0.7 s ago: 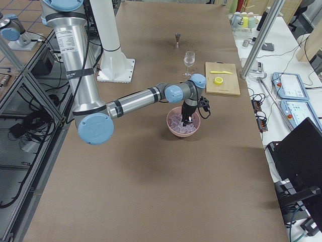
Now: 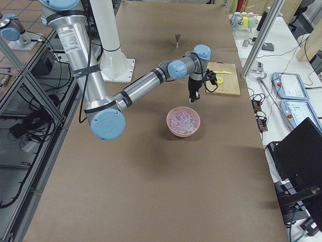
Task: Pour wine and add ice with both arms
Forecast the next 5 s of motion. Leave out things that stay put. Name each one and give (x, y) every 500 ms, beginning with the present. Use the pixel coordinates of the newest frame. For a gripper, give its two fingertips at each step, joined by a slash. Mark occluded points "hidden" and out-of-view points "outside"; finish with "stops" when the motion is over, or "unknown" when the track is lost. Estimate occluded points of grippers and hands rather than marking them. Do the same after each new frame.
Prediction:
clear ice cube: (191, 102) (191, 83) (191, 64) (191, 52) (190, 57) (189, 62) (189, 63) hidden hidden hidden (189, 63)
robot's left gripper: outside outside/(199, 0) outside/(196, 1) outside/(195, 2) outside/(195, 2) outside/(196, 2) outside/(196, 1) outside outside outside outside
robot's right gripper: (191, 101)/(192, 104) (197, 69)/(198, 73) (195, 54)/(195, 57) (193, 46)/(193, 50) (191, 48)/(191, 51) (192, 45)/(192, 53) (197, 42)/(197, 55) (198, 65)/(199, 80) (191, 100)/(195, 114) (184, 137)/(189, 152) (181, 157)/(183, 176)

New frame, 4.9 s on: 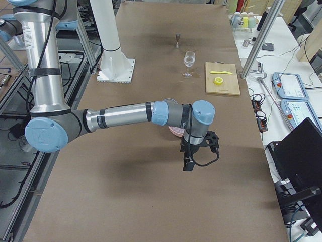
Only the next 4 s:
robot's right gripper: (182, 155)/(184, 172) (177, 165)/(177, 185) (174, 170)/(173, 191) (185, 162)/(185, 181) (184, 161)/(184, 180) (185, 158)/(184, 176) (185, 157)/(185, 175) stops

